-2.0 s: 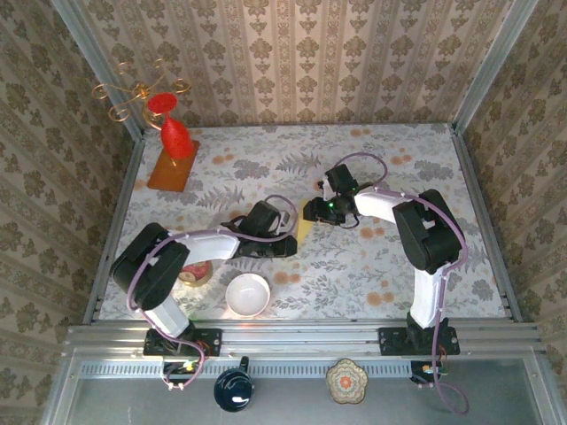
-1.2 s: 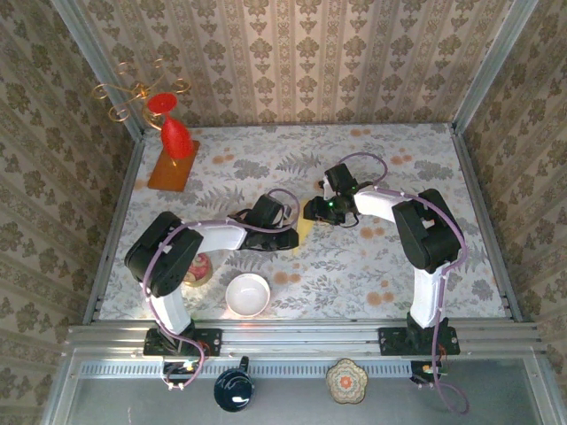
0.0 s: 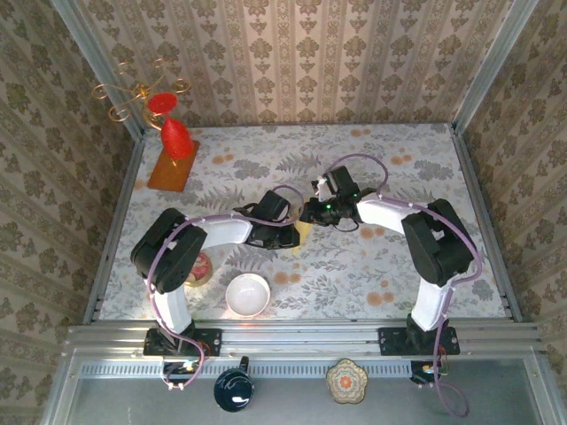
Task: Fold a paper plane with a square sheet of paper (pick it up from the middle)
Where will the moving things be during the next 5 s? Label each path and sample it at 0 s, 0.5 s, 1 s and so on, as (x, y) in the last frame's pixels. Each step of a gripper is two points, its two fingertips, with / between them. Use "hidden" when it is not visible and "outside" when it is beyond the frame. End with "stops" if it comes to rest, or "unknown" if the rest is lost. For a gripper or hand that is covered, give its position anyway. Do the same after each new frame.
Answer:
robot's left gripper: (293, 243)/(297, 243) (293, 244)/(298, 243) (293, 243)/(298, 243) (290, 238)/(294, 238) (303, 239)/(303, 239) (302, 240)/(303, 240) (302, 244)/(302, 244) (296, 257)/(296, 257) (297, 236)/(297, 236) (296, 244)/(297, 244) (296, 244)/(297, 244)

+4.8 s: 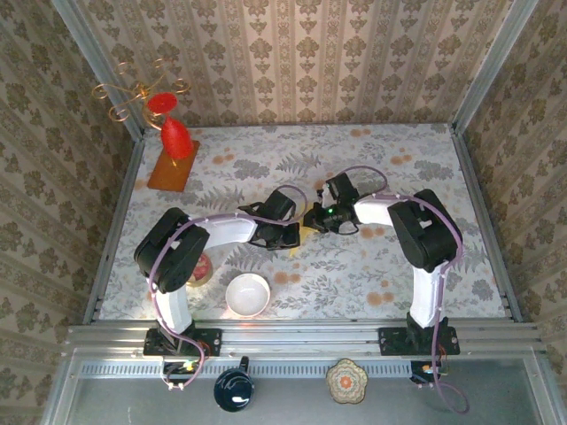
yellow folded paper: (304, 226) (305, 223) (304, 224) (301, 227) (301, 227) (301, 228) (307, 231) (293, 227) stops
robot's left gripper: (296, 244)/(296, 244) (296, 244)/(297, 244) (291, 243)/(295, 242) (250, 231)/(265, 225) (240, 238)/(263, 231) (242, 239)/(265, 232) (247, 235)/(268, 227) (240, 232)/(258, 219) (256, 233)/(270, 225) (277, 223)/(285, 220) (280, 224)/(281, 224)
robot's right gripper: (305, 224)/(308, 225) (318, 200)/(320, 202) (333, 185)/(339, 188) (314, 215)/(333, 220) (298, 223)/(317, 228) (312, 225)/(322, 229) (322, 228)/(323, 229) (298, 213)/(298, 214) (310, 223)/(310, 224) stops

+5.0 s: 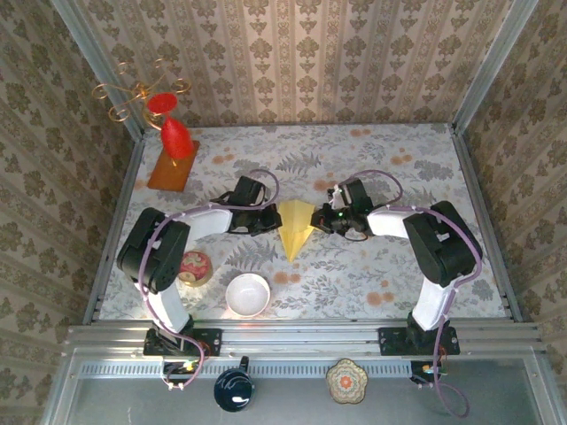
yellow folded paper: (295, 226) (291, 225) (296, 226) (296, 226) (296, 226) (297, 227) (296, 223) (294, 211) (292, 200) (294, 187) (292, 183)
robot's left gripper: (280, 224)/(280, 224) (270, 224)/(271, 224) (269, 227)/(277, 225) (283, 234)/(293, 232) (286, 237)/(298, 236) (289, 240)/(301, 239) (290, 238)/(300, 238) (289, 238)/(294, 238) (287, 226)/(288, 226) (292, 192)/(293, 192) (289, 190)/(294, 191)
robot's right gripper: (311, 222)/(312, 223) (313, 220)/(313, 220) (312, 222)/(313, 222) (312, 223)/(312, 223) (312, 223)/(312, 223) (312, 223)/(312, 223) (312, 222)/(312, 223) (309, 218)/(317, 222) (324, 208)/(338, 215) (337, 209)/(353, 216) (339, 208)/(355, 216)

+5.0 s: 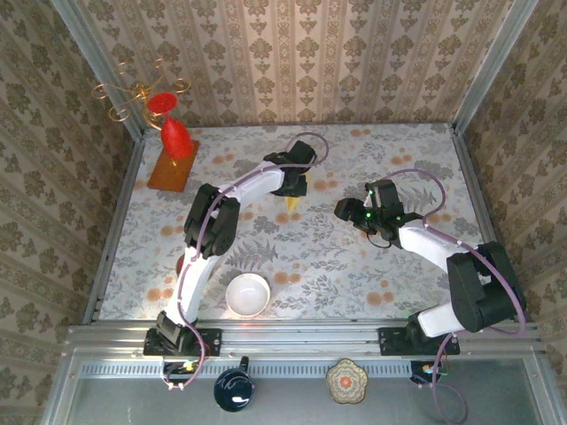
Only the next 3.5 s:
robot's left gripper: (289, 190)/(294, 191) (285, 195)/(294, 196) (283, 196)/(295, 196) (282, 195)/(296, 196) (268, 178)/(292, 178) (183, 204)/(217, 199) (147, 227)/(179, 218) (167, 209)/(198, 206)
robot's right gripper: (339, 208)/(355, 216) (339, 208)/(355, 216) (340, 208)/(355, 216) (340, 208)/(356, 216) (350, 193)/(369, 200) (397, 186)/(431, 198) (405, 202)/(438, 211) (386, 199)/(417, 202)

